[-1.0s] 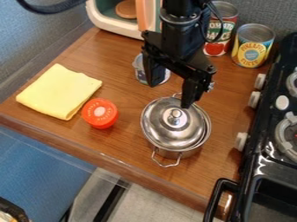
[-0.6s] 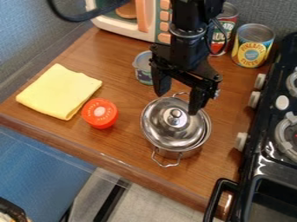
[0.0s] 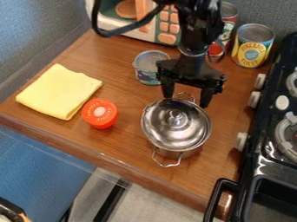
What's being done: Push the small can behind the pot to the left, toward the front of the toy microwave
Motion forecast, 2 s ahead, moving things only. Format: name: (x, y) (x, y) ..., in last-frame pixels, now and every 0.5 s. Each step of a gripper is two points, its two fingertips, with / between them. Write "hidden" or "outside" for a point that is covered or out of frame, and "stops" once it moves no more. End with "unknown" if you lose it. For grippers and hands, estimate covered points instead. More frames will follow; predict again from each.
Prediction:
small blue-green can: (151, 68) (151, 68) (149, 65) (144, 60) (139, 56)
black robot gripper: (168, 97)/(203, 107) (169, 91)/(203, 99) (157, 85)/(189, 90) (135, 77)/(165, 81) (116, 67)/(146, 71)

